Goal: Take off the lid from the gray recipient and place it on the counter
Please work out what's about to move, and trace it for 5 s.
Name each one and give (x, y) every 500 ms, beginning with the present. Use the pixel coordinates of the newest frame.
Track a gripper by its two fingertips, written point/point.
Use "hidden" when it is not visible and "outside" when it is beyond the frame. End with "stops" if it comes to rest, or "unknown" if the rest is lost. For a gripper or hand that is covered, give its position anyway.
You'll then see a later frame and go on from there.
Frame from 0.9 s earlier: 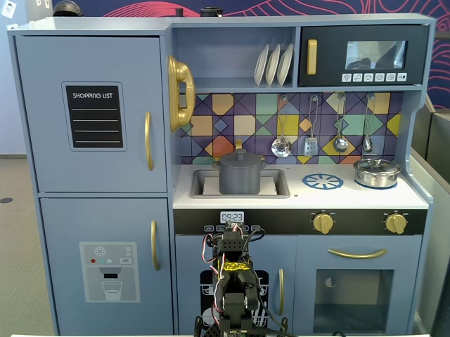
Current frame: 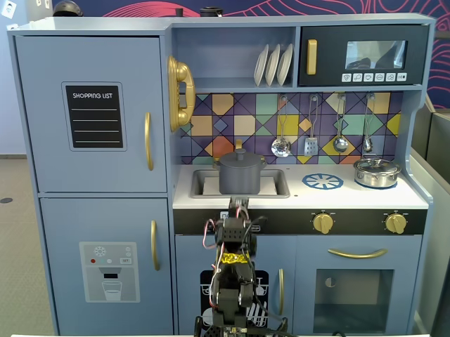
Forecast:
gray pot lid: (240, 159) (240, 159) (240, 159) (240, 159) (240, 158) (245, 158) (271, 162) (297, 166) (314, 183) (314, 190) (314, 190)
black robot gripper: (235, 213)/(242, 213) (234, 165)/(247, 165) (235, 156)/(256, 157) (235, 154)/(258, 156) (236, 152)/(254, 154) (241, 151)/(250, 151) (267, 154)/(276, 156) (293, 158)/(302, 160) (309, 175)/(318, 177) (309, 183)/(319, 185) (298, 174)/(310, 178)

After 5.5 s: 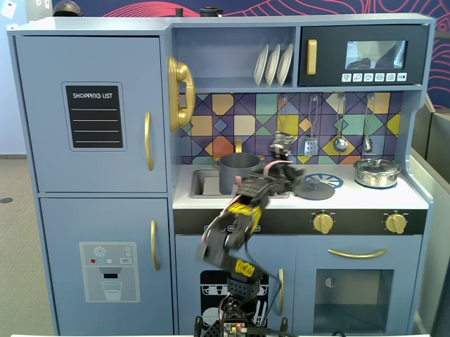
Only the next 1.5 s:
black robot gripper: (286, 166)/(302, 172) (245, 192)/(253, 193) (228, 231)/(234, 231) (228, 238)/(234, 238)

